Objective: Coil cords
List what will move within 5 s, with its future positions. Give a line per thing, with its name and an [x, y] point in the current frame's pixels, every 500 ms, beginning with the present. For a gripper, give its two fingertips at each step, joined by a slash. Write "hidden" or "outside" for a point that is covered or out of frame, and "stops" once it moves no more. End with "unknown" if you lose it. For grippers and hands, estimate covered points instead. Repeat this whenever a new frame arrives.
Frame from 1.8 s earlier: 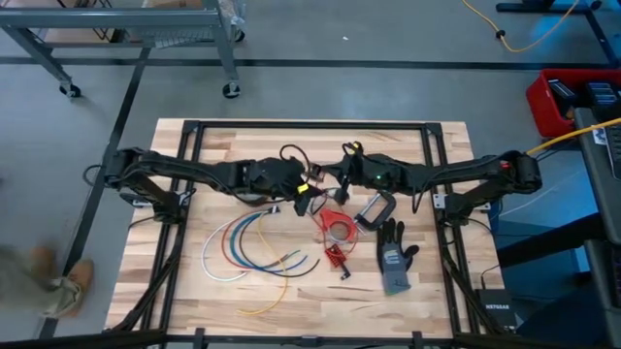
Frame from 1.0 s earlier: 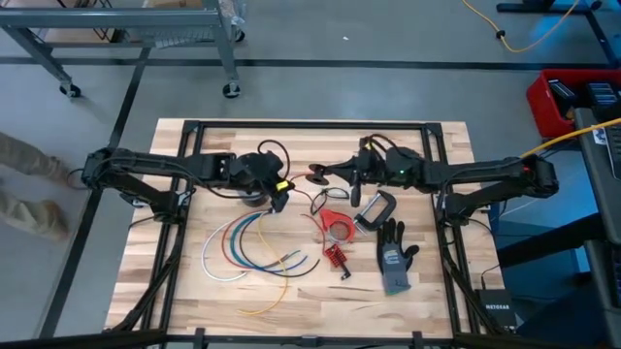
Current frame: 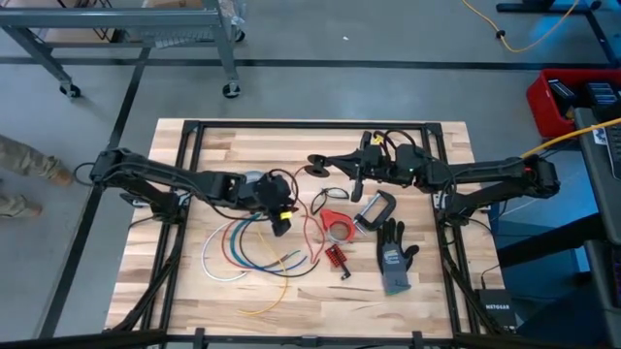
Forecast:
black spool: [317, 166] [322, 183] [324, 193] [325, 198] [327, 201] [327, 201] [326, 200] [326, 199] stops
thin red cord: [310, 223] [310, 228] [312, 231] [314, 234] [315, 236] [315, 236] [313, 235] stops
robot's left gripper: [295, 202]/[297, 208] [296, 196]/[297, 199] [299, 183]/[300, 186] [311, 188]/[312, 192] [315, 191]/[316, 194] [316, 193]/[317, 194] [302, 182]/[304, 186] [305, 185]/[308, 195] [313, 188]/[316, 197] [315, 191]/[316, 193] [315, 191]/[315, 191]
robot's right gripper: [328, 158]/[328, 158] [330, 176]/[330, 176] [331, 185]/[331, 185] [332, 189]/[332, 189] [332, 190]/[332, 190] [331, 189]/[331, 189] [332, 189]/[331, 189] [331, 188]/[331, 188] stops

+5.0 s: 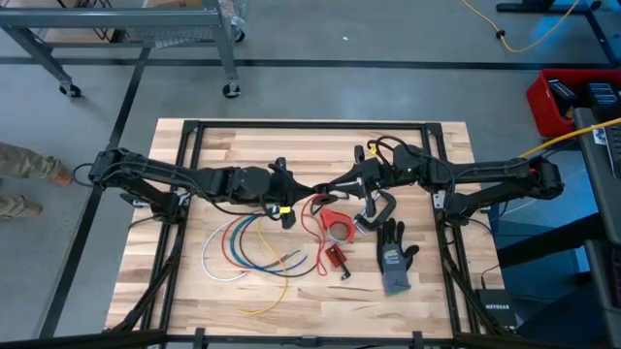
black spool: [324, 195] [323, 194] [323, 194] [324, 198] [325, 198] [325, 199] [322, 179] [318, 160] [319, 160] [323, 158] [324, 154]
thin red cord: [313, 231] [312, 230] [312, 230] [311, 231] [312, 232] [313, 233] [306, 220] [299, 207] stops
robot's left gripper: [315, 191]/[315, 191] [313, 190]/[313, 190] [314, 191]/[314, 191] [315, 193]/[315, 193] [314, 192]/[315, 194] [291, 178]/[292, 182] [292, 195]/[293, 199] [296, 200]/[298, 203] [301, 188]/[302, 192] [301, 177]/[302, 180] [299, 163]/[303, 173]
robot's right gripper: [331, 189]/[331, 184] [333, 196]/[331, 186] [331, 196]/[329, 186] [328, 197]/[327, 194] [327, 196]/[327, 195] [327, 194]/[327, 194] [325, 159]/[325, 158] [326, 157]/[326, 156] [326, 157]/[326, 157] [331, 154]/[331, 154] [331, 153]/[331, 153]

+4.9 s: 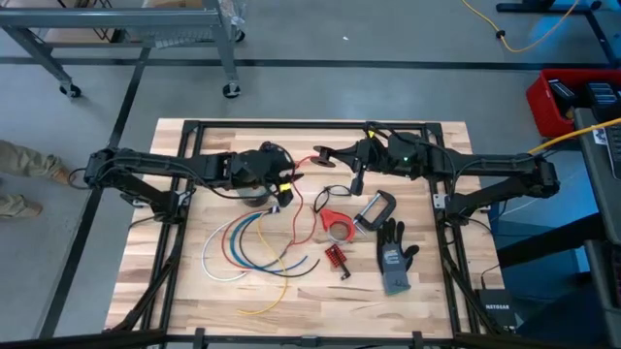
black spool: [323, 157] [329, 142] [330, 139] [328, 139] [325, 142] [316, 139] [310, 135] [311, 141] [311, 149] [310, 156] [310, 157]
thin red cord: [301, 206] [299, 196] [299, 193] [300, 194] [303, 198] [308, 199] [311, 198] [311, 200] [311, 204] stops
robot's left gripper: [299, 167]/[303, 175] [295, 172]/[300, 182] [301, 182]/[305, 189] [303, 185]/[304, 186] [313, 185]/[314, 185] [325, 188]/[325, 189] [326, 198]/[326, 198] [325, 208]/[325, 208] [324, 206]/[324, 206] [327, 199]/[327, 199] [321, 208]/[321, 208]
robot's right gripper: [331, 153]/[331, 153] [340, 138]/[340, 138] [340, 136]/[340, 135] [340, 135]/[340, 135] [330, 141]/[330, 141] [320, 139]/[320, 139] [321, 128]/[321, 128] [322, 136]/[323, 136] [321, 148]/[321, 148] stops

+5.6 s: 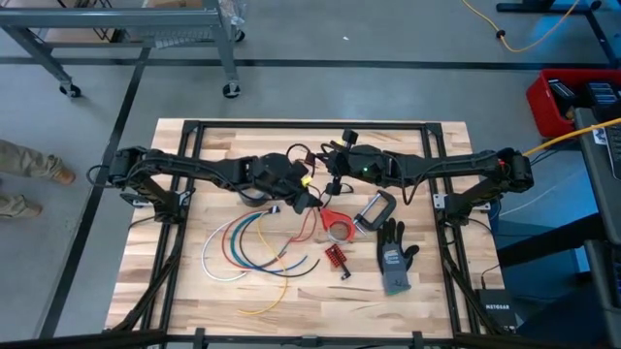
black spool: [310, 159] [317, 151] [331, 146] [345, 141] [355, 141] [362, 147] [363, 148] [358, 146] [341, 147] [326, 143] [318, 140]
thin red cord: [308, 209] [304, 204] [307, 198] [311, 191] [313, 188] [314, 187] [313, 185] [311, 183] [308, 186] stops
robot's left gripper: [322, 205]/[322, 205] [317, 208]/[317, 208] [317, 197]/[319, 204] [326, 191]/[327, 198] [325, 184]/[327, 191] [333, 171]/[334, 179] [333, 163]/[334, 171] [331, 165]/[331, 166] [330, 162]/[330, 163] [329, 167]/[329, 167] [329, 170]/[329, 170]
robot's right gripper: [318, 155]/[318, 155] [322, 150]/[322, 149] [334, 144]/[334, 144] [352, 138]/[353, 138] [369, 138]/[370, 138] [377, 143]/[377, 143] [374, 148]/[374, 147] [373, 146]/[374, 146] [348, 145]/[348, 145] [329, 141]/[329, 141] [326, 136]/[327, 136]

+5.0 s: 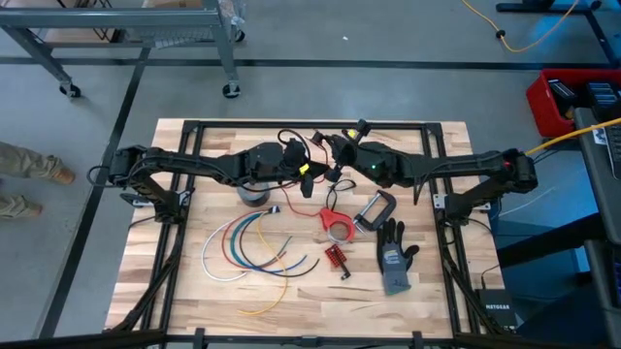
black spool: [317, 140] [324, 148] [334, 156] [335, 161] [335, 163] [338, 161] [343, 155] stops
thin red cord: [306, 183] [306, 185] [303, 186] [302, 186] [304, 187] [309, 183] [314, 177] [316, 174] stops
robot's left gripper: [329, 170]/[329, 170] [329, 167]/[329, 167] [324, 161]/[324, 161] [323, 161]/[323, 161] [322, 164]/[324, 168] [316, 157]/[318, 161] stops
robot's right gripper: [327, 136]/[327, 135] [335, 144]/[335, 144] [342, 154]/[342, 154] [345, 159]/[345, 158] [344, 161]/[344, 161] [347, 159]/[347, 158] [352, 153]/[352, 152] stops

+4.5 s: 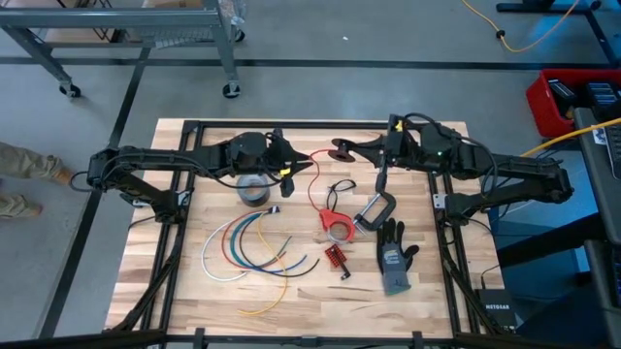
black spool: [342, 151] [341, 154] [341, 154] [341, 154] [341, 154] [341, 154] [341, 154] [336, 151] [326, 147] [323, 148] [319, 149]
thin red cord: [316, 174] [320, 176] [321, 176] [321, 176] [321, 176] [320, 176] [319, 176] [321, 178] [323, 181] [324, 184] [325, 187]
robot's left gripper: [311, 158]/[312, 163] [315, 158]/[316, 163] [318, 161]/[319, 166] [318, 162]/[319, 166] [318, 161]/[319, 166] [317, 157]/[319, 168] [318, 161]/[319, 170] [319, 166]/[319, 166] [328, 172]/[328, 172] [329, 180]/[329, 180] [329, 187]/[329, 187]
robot's right gripper: [351, 148]/[351, 147] [349, 150]/[349, 149] [349, 150]/[349, 150] [349, 150]/[349, 150] [349, 150]/[349, 150] [349, 150]/[349, 150] [349, 150]/[349, 150] [348, 146]/[348, 146] [333, 132]/[333, 132] [323, 136]/[323, 135] [327, 140]/[327, 140]

